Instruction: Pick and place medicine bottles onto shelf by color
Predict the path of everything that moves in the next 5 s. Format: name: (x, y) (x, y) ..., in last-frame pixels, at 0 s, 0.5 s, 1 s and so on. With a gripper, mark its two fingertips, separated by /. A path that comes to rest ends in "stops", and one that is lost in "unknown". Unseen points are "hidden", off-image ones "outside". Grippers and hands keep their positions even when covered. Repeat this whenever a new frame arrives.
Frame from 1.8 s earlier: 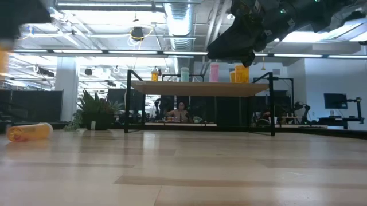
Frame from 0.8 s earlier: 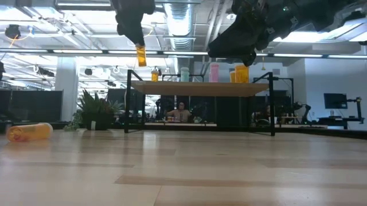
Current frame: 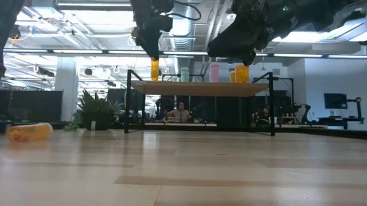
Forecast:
small orange medicine bottle: (155, 68) (154, 73) stops
robot's left gripper: (155, 62)/(156, 60) (154, 67)/(156, 66) (152, 70)/(154, 69) (154, 69)/(157, 68) (153, 70)/(155, 68) (152, 70)/(155, 68) (149, 66)/(153, 63) (139, 19)/(141, 10) (93, 52)/(92, 36) (112, 52)/(110, 37) outside
robot's right gripper: (209, 47)/(209, 55) (209, 48)/(209, 55) (209, 48)/(209, 55) (209, 48)/(209, 55) (209, 48)/(209, 55) (209, 48)/(209, 55) (209, 48)/(209, 55) (209, 48)/(209, 55) (209, 48)/(209, 55) (221, 38)/(220, 47) (273, 15)/(269, 31)

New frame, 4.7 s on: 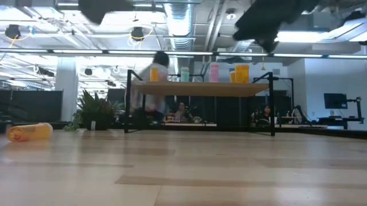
robot's left gripper: (135, 6)/outside outside outside outside outside outside outside outside outside outside outside
robot's right gripper: (237, 28)/(235, 39) (317, 11)/(309, 31) outside outside outside outside outside outside outside outside outside

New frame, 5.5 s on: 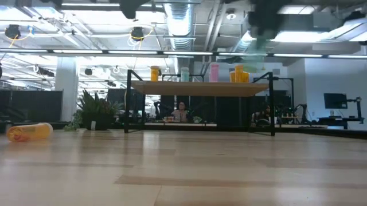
green medicine bottle with white cap: (255, 55) (226, 55) (197, 56) (184, 62) (180, 72) (181, 66) (181, 47) (170, 24) (167, 18) (167, 16) (165, 10)
robot's left gripper: outside (134, 3)/outside (135, 10)/outside (135, 13)/outside (135, 13)/outside (135, 13)/outside (145, 32)/(143, 19) (164, 31)/(164, 18) (170, 26)/(168, 15) (169, 23)/(168, 18) (170, 22)/(169, 17)
robot's right gripper: (262, 38)/(261, 50) (201, 29)/(203, 36) (188, 40)/(191, 45) (187, 52)/(189, 57) (183, 62)/(186, 66) (185, 66)/(189, 70) (187, 39)/(189, 45) (179, 13)/(180, 23) (176, 4)/(177, 15) (175, 3)/(177, 15) outside/(196, 15)

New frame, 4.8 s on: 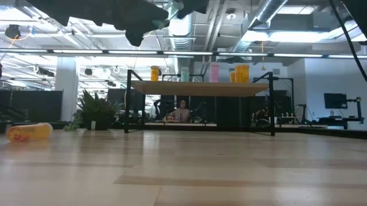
green medicine bottle with white cap: (167, 15) (161, 3) hidden hidden hidden hidden hidden (178, 1) (176, 2) (174, 4) (174, 5)
robot's left gripper: (169, 23)/(168, 18) (172, 0)/outside outside outside outside outside outside (190, 4)/outside (173, 20)/(174, 6) (172, 23)/(174, 11) (172, 19)/(173, 13)
robot's right gripper: (179, 2)/(182, 18) outside outside outside outside outside outside outside outside/(179, 1) outside/(179, 2) outside

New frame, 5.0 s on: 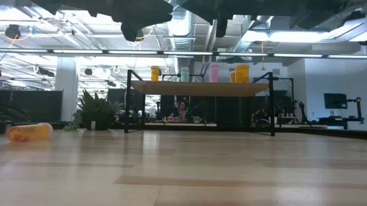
green medicine bottle with white cap: (174, 5) (174, 4) (175, 2) (177, 1) (177, 1) hidden hidden (203, 117) (174, 136) stops
robot's left gripper: (172, 19)/(173, 13) (173, 15)/(173, 11) (172, 20)/(174, 11) (173, 18)/(174, 8) (174, 12)/(174, 6) (175, 4)/outside outside outside (187, 29)/(186, 25) (177, 57)/(169, 49) (193, 112)/(179, 115)
robot's right gripper: outside outside outside/(179, 2) outside/(179, 2) outside/(179, 2) outside outside outside outside/(209, 12) outside/(232, 8) outside

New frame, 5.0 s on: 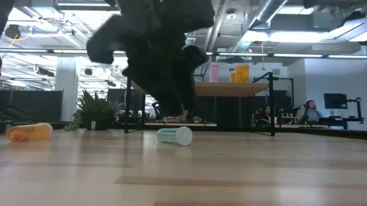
green medicine bottle with white cap: (175, 136) (175, 136) (164, 136) (164, 136) (166, 136) (167, 135) (186, 110) (212, 40) (193, 50) (183, 55) (180, 58)
robot's left gripper: (193, 112)/(179, 115) (193, 127)/(180, 132) (190, 139)/(175, 145) (184, 140)/(169, 146) (182, 136)/(166, 142) (180, 137)/(170, 141) (202, 109)/(197, 110) (220, 33)/(225, 31) (195, 42)/(200, 40) (184, 49)/(189, 46) (181, 50)/(186, 46)

